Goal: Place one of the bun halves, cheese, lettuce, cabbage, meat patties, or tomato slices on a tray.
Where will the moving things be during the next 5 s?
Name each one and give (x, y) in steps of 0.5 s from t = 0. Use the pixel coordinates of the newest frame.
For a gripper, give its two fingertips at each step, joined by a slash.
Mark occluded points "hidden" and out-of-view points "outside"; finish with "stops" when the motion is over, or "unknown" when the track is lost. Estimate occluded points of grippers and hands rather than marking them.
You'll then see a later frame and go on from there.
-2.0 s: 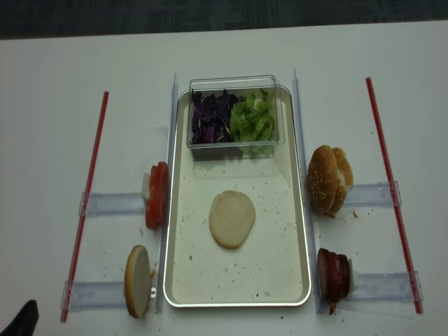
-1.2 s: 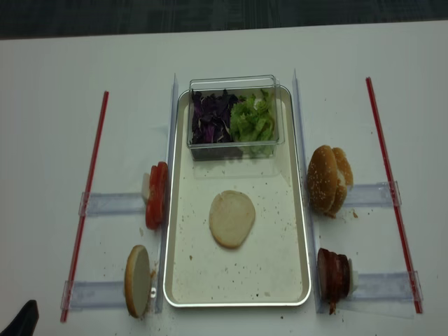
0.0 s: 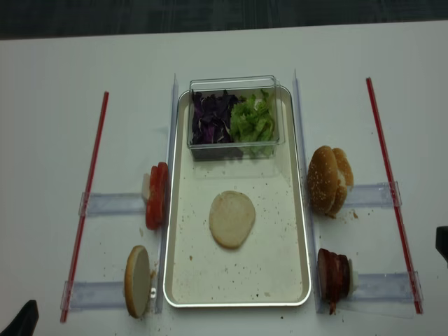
right gripper: outside (412, 233)/(447, 235) (401, 194)/(447, 195) (392, 126)/(446, 126) (382, 106)/(434, 106) (371, 98)/(420, 98) (357, 90)/(402, 89) (316, 80)/(359, 70) (268, 102)/(306, 82) (242, 111)/(279, 87) (232, 113)/(268, 88)

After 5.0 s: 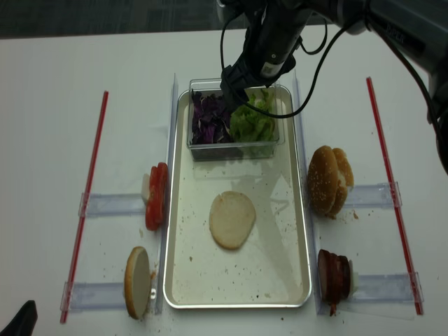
green lettuce leaf: (251, 119) (251, 119) (251, 119) (250, 120) (249, 120) (249, 120) (248, 118) (246, 109) (241, 100) (239, 91) (223, 65)
right gripper: (232, 113)/(268, 87) (235, 112)/(267, 91) (237, 117)/(265, 100) (243, 117)/(262, 106) (248, 118)/(259, 112) (251, 119)/(256, 116) (251, 113)/(254, 111) (248, 91)/(251, 89) (242, 75)/(246, 74) (240, 67)/(243, 65) (225, 40)/(229, 39)

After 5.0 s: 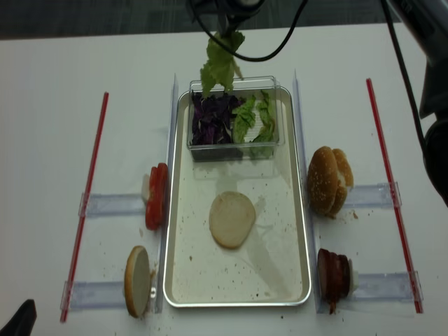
green lettuce leaf: (221, 63) (238, 111) (228, 184) (227, 206) (232, 216) (230, 226) (228, 225) (228, 223) (228, 221) (230, 214) (231, 211)
right gripper: (224, 38)/(227, 36) (235, 86)/(239, 85) (225, 163)/(228, 162) (221, 186)/(225, 185) (227, 195)/(230, 194) (226, 205)/(230, 203) (226, 204)/(230, 203) (226, 202)/(230, 200) (222, 202)/(233, 192) (214, 210)/(246, 175) (214, 211)/(248, 173)

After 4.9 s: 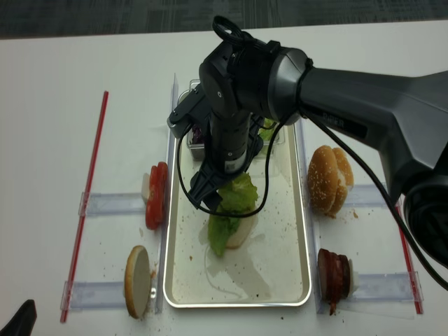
right gripper: (214, 211)/(248, 173) (214, 210)/(248, 172) (210, 188)/(245, 151) (208, 179)/(243, 142) (221, 161)/(254, 127) (254, 133)/(286, 105) (303, 105)/(338, 85) (352, 76)/(391, 65) (361, 77)/(399, 68) (368, 83)/(408, 76) (388, 101)/(431, 96)

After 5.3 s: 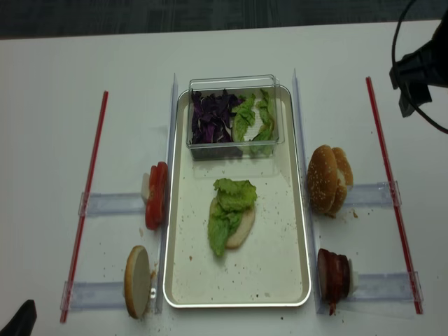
right gripper: (405, 116)/(447, 113) (441, 176)/(447, 176) outside outside outside outside outside outside outside outside outside

